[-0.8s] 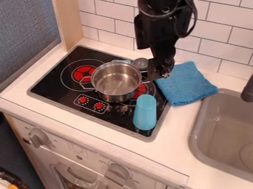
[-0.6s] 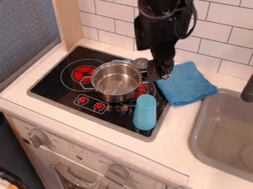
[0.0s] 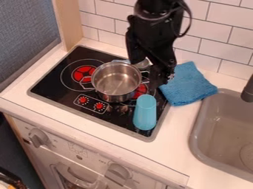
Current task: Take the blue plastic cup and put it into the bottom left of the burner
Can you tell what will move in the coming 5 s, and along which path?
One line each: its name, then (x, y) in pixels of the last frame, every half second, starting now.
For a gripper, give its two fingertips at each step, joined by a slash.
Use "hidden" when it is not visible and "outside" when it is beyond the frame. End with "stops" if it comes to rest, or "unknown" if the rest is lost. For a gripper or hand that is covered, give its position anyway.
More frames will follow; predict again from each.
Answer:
blue plastic cup: (145, 113) (145, 113) (145, 113) (147, 114) (148, 114) (148, 117) (143, 94) (125, 52) (77, 40) (56, 59) (55, 77)
black robot gripper: (135, 63)/(153, 87) (134, 73)/(162, 92) (137, 86)/(166, 106) (137, 97)/(163, 114) (137, 108)/(160, 121) (137, 114)/(158, 126) (131, 89)/(153, 101) (110, 49)/(133, 58) (64, 39)/(86, 46) (44, 57)/(64, 64) (43, 75)/(62, 82)

